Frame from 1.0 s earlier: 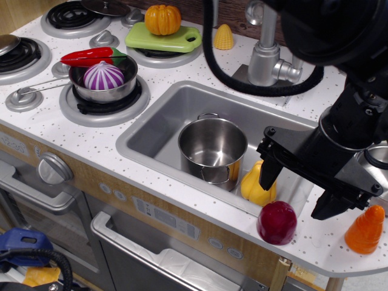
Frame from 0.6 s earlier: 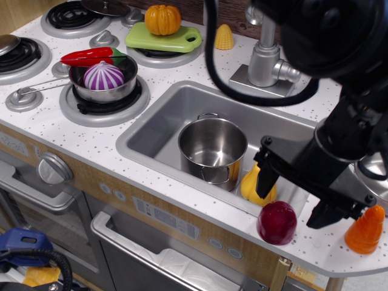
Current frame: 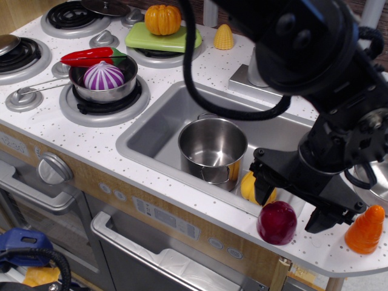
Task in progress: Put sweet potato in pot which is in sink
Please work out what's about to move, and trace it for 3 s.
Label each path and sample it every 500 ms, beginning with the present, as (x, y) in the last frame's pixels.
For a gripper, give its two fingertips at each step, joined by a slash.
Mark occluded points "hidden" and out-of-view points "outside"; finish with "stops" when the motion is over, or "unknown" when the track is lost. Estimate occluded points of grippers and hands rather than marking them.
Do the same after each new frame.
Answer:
dark red toy sweet potato: (277, 223) (277, 223) (275, 223) (273, 223) (256, 206) (235, 184) (214, 163)
black robot gripper: (261, 205)/(309, 231) (257, 209)/(304, 234) (254, 212)/(299, 235) (250, 216)/(293, 237) (240, 196)/(274, 214) (228, 171)/(252, 185) (215, 145)/(230, 156)

